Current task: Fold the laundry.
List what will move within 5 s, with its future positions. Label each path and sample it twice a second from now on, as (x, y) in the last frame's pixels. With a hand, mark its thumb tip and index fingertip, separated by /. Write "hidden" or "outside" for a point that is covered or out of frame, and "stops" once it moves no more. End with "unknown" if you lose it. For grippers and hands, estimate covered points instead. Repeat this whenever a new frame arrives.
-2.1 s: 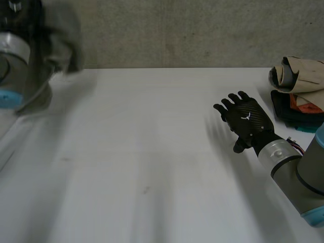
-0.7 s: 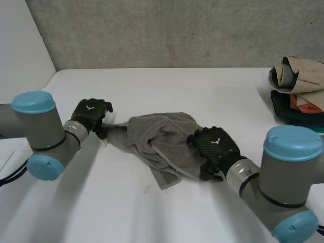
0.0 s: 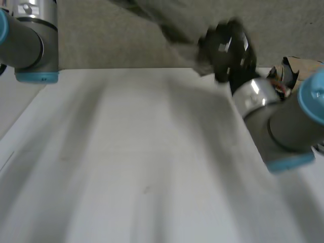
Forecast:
grey towel: (170, 23) (168, 85) (169, 76) (165, 58) (181, 102) (173, 27) (175, 66) (176, 105) (177, 126) (169, 40) (164, 101)
left robot hand: outside outside outside (32, 10)/(33, 5) (75, 117)/(80, 104) outside outside (52, 112)/(55, 100) (61, 108)/(65, 96) (42, 24)/(43, 19) (66, 113)/(72, 101)
right robot hand: (214, 71)/(200, 51) (215, 138)/(203, 121) (241, 85)/(233, 69) (275, 44)/(267, 27) (277, 90)/(261, 79) (273, 16)/(269, 10) (281, 62)/(273, 53) (290, 107)/(276, 96) (285, 106)/(272, 95) (288, 21)/(283, 17) (258, 113)/(247, 100)

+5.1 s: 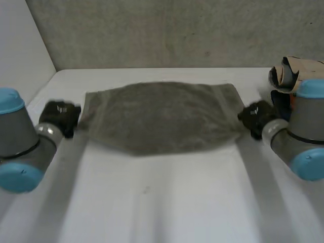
grey towel: (163, 116) (168, 151) (164, 133) (165, 138) (160, 138) (164, 141) (169, 143) (170, 145) (166, 146) (163, 147) (169, 140)
left robot hand: (72, 134)/(78, 120) (66, 149)/(76, 134) (79, 118)/(85, 98) (92, 120)/(101, 76) (102, 127)/(112, 80) (102, 125)/(113, 76) (101, 123)/(113, 73) (109, 123)/(120, 71) (129, 124)/(139, 74) (144, 132)/(153, 85) (142, 154)/(153, 111)
right robot hand: (252, 134)/(240, 119) (266, 142)/(252, 128) (242, 107)/(232, 88) (260, 123)/(248, 91) (255, 142)/(245, 128) (238, 151)/(225, 128) (220, 161)/(204, 128) (205, 162)/(187, 122) (193, 150)/(178, 108) (186, 144)/(172, 100) (200, 147)/(184, 110)

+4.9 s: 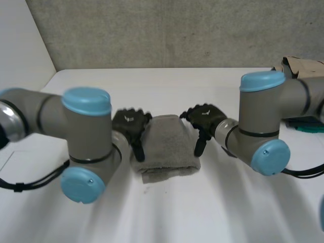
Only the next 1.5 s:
grey towel: (165, 147) (185, 110) (205, 73) (225, 35)
left robot hand: (141, 160)/(150, 117) (146, 132)/(163, 83) (151, 105)/(175, 48) (156, 77)/(187, 14)
right robot hand: (197, 155)/(181, 116) (210, 117)/(197, 82) (222, 79)/(213, 47) (234, 41)/(229, 13)

